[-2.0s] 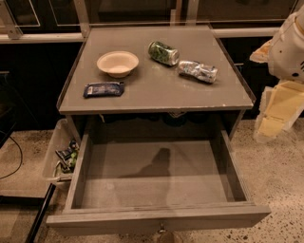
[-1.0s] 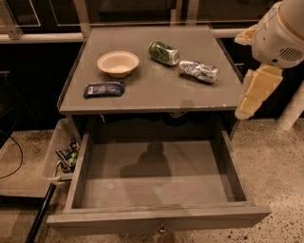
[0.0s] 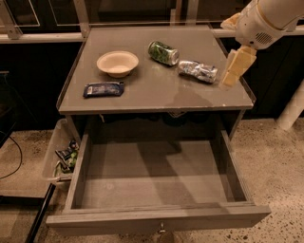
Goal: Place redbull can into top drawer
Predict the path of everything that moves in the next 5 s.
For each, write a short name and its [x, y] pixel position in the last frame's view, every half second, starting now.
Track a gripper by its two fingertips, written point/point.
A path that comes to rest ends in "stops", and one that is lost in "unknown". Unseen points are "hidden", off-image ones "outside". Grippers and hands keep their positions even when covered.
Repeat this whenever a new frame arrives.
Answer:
robot gripper: [224, 88]/[221, 25] [215, 89]/[217, 27] [205, 87]/[212, 31] [201, 88]/[214, 40] [196, 88]/[212, 48] [191, 86]/[206, 51] [188, 84]/[199, 56] [188, 77]/[195, 61] [189, 75]/[194, 62] [189, 75]/[194, 62] [188, 78]/[193, 64]

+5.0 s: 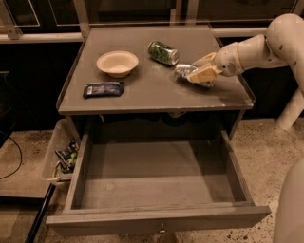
silver redbull can: [195, 75] [202, 78] [208, 88] [211, 111] [212, 125] [201, 133] [187, 147] [179, 156] [172, 165] [167, 171] [167, 172]
robot gripper: [188, 78]/[193, 64] [194, 83]/[199, 66] [200, 94]/[205, 75] [204, 118]/[207, 97] [206, 133]/[208, 111] [195, 141]/[197, 120] [180, 155]/[181, 135] [173, 164]/[174, 144] [166, 172]/[167, 153] [162, 179]/[162, 159] [163, 182]/[162, 159]

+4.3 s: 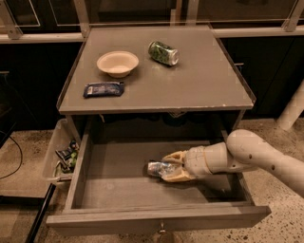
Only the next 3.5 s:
robot gripper: [162, 178]/[162, 159] [163, 181]/[162, 159] [164, 185]/[162, 159] [169, 191]/[164, 152] [181, 193]/[173, 133] [202, 182]/[188, 120] [223, 168]/[202, 104] [237, 158]/[212, 93]

